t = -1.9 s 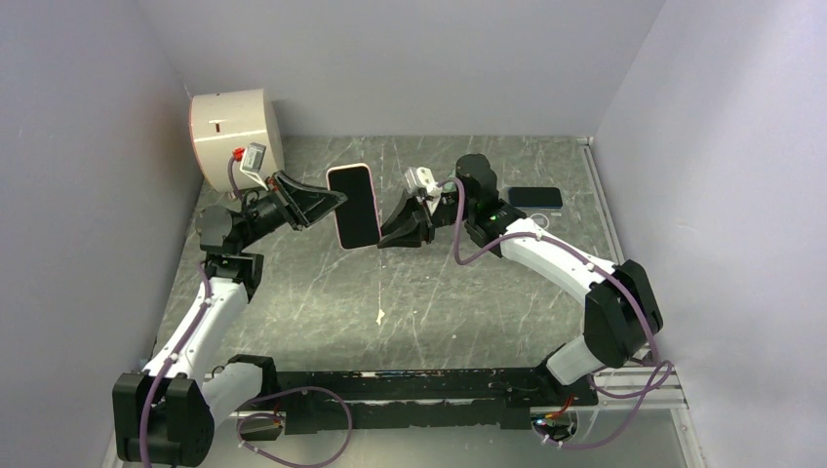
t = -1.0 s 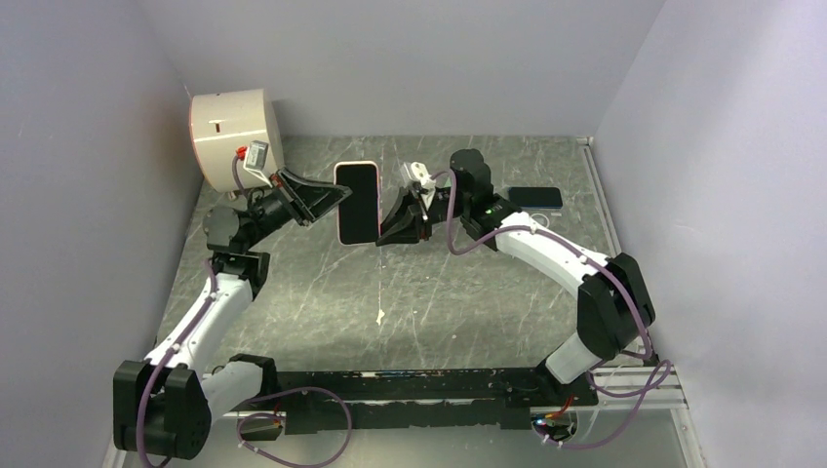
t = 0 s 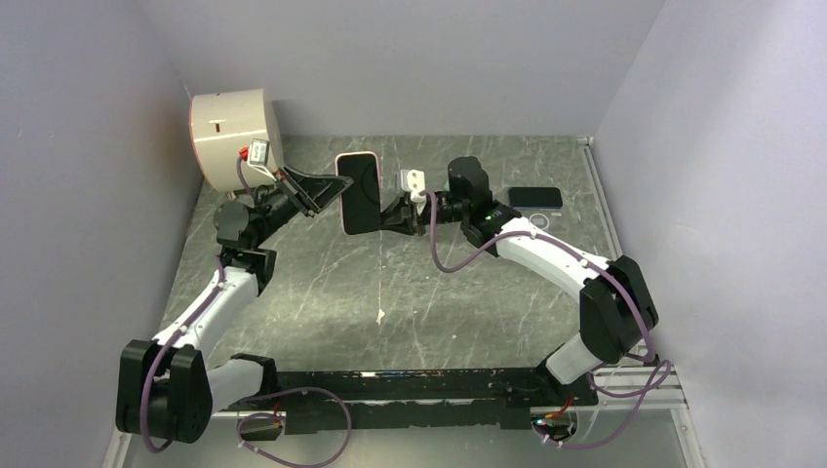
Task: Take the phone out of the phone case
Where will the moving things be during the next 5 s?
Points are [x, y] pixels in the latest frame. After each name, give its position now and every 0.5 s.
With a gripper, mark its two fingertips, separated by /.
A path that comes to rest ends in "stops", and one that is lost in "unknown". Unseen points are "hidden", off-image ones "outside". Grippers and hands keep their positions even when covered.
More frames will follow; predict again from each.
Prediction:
black smartphone: [359, 193] [360, 197] [357, 203] [348, 205] [348, 203] [348, 202] [348, 198] [352, 196] [353, 196] [351, 198] [356, 193]
pink phone case: [359, 193] [360, 196] [357, 203] [348, 205] [348, 203] [348, 202] [347, 198] [350, 196] [351, 196] [350, 198] [356, 193]
robot's left gripper: [352, 179]/[353, 179] [354, 180]/[354, 180] [346, 188]/[346, 188] [336, 193]/[337, 192] [337, 192]/[337, 191] [337, 188]/[337, 188] [337, 184]/[337, 184] [340, 183]/[341, 182] [341, 184]/[342, 183] [342, 194]/[346, 192] [334, 201]/[346, 203]
robot's right gripper: [374, 224]/[374, 218] [373, 224]/[374, 220] [381, 234]/[391, 207] [375, 225]/[386, 205] [367, 225]/[373, 215] [367, 223]/[371, 215] [363, 216]/[366, 210] [358, 208]/[359, 204] [359, 205]/[359, 204] [359, 207]/[360, 206] [364, 200]/[365, 199]

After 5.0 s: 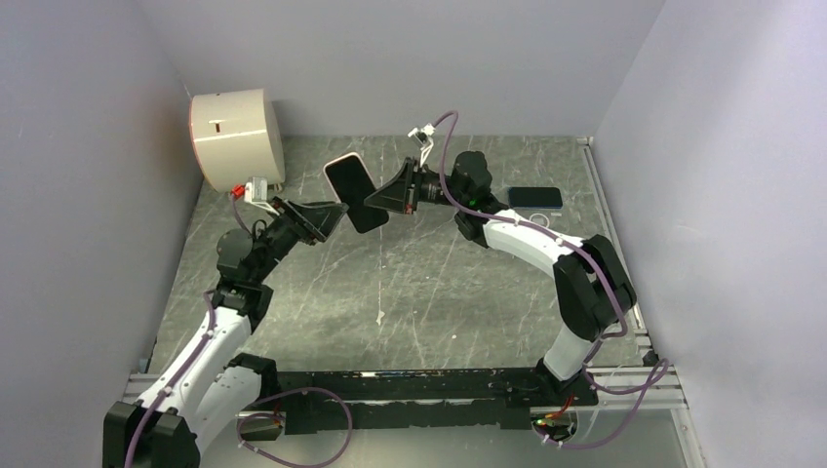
black smartphone: [357, 193] [362, 185] [363, 182] [362, 182] [362, 182] [365, 184] [369, 196] [388, 206] [422, 207] [457, 207] [474, 212]
pink phone case: [357, 193] [360, 185] [362, 182] [362, 182] [362, 182] [364, 183] [360, 186] [344, 192] [317, 201] [305, 213] [301, 215]
robot's left gripper: [333, 202]/[346, 203] [342, 212]/[351, 214] [349, 216]/[358, 219] [355, 218]/[363, 222] [360, 215]/[367, 219] [363, 202]/[368, 205] [365, 205]/[366, 205] [338, 194]/[340, 193] [312, 210]/[314, 209] [304, 233]/[307, 232] [302, 233]/[305, 232]
robot's right gripper: [365, 199]/[366, 198] [370, 192]/[370, 191] [371, 190]/[371, 190] [371, 190]/[371, 189] [371, 189]/[372, 188] [372, 192]/[372, 192] [375, 200]/[375, 199] [383, 236]/[384, 235] [420, 216]/[422, 216] [456, 210]/[458, 212] [475, 212]/[476, 215]

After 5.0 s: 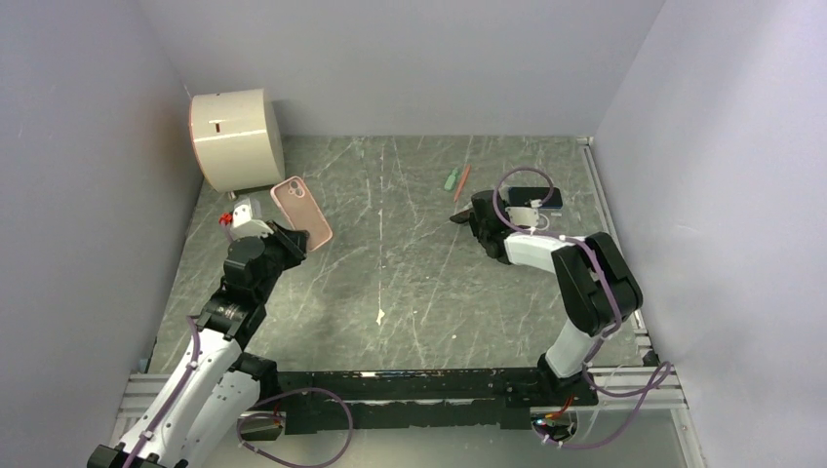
pink phone case: [301, 215] [301, 215] [301, 217] [301, 217] [301, 217] [301, 217] [304, 216] [320, 214] [346, 215] [365, 220] [375, 223]
robot's left gripper: [301, 233]/[304, 232] [301, 235]/[304, 234] [301, 236]/[304, 235] [301, 236]/[304, 235] [301, 236]/[304, 235] [301, 236]/[304, 235] [302, 236]/[305, 235] [317, 233]/[320, 232] [343, 232]/[345, 232] [358, 237]/[360, 238] [363, 241]/[365, 242]
robot's right gripper: [476, 212]/[476, 215] [480, 209]/[481, 212] [473, 203]/[475, 220] [468, 193]/[473, 223] [470, 191]/[477, 222] [474, 185]/[480, 215] [471, 183]/[481, 212] [452, 186]/[473, 209] [407, 200]/[426, 198] [379, 203]/[391, 192] [378, 208]/[379, 207]

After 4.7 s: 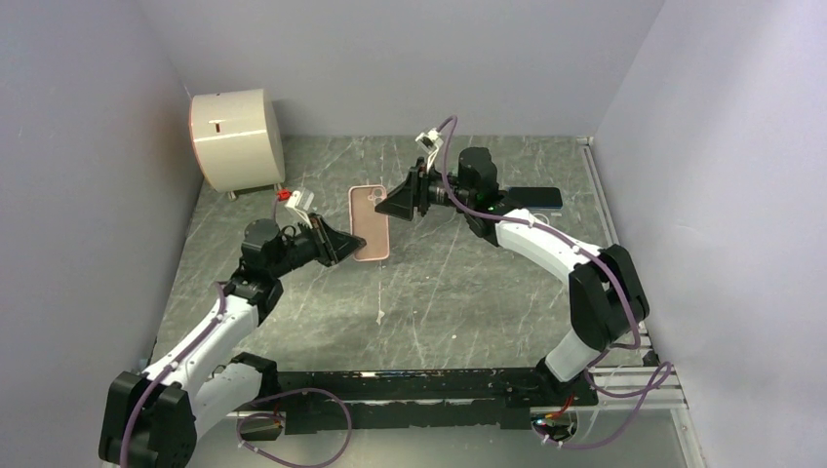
pink phone case: [370, 222] [380, 223] [422, 217] [470, 216] [484, 222] stops
robot's left gripper: [362, 239]/[364, 240] [362, 240]/[364, 241] [332, 236]/[352, 235] [318, 237]/[345, 233] [308, 238]/[338, 232] stops
robot's right gripper: [376, 207]/[384, 199] [380, 208]/[381, 207] [437, 205]/[439, 206] [491, 216]/[492, 219] [501, 225]/[501, 228] [499, 220]/[501, 239] [494, 220]/[507, 250] [469, 225]/[488, 251] [464, 214]/[481, 242] [466, 209]/[482, 236] [469, 209]/[488, 234]

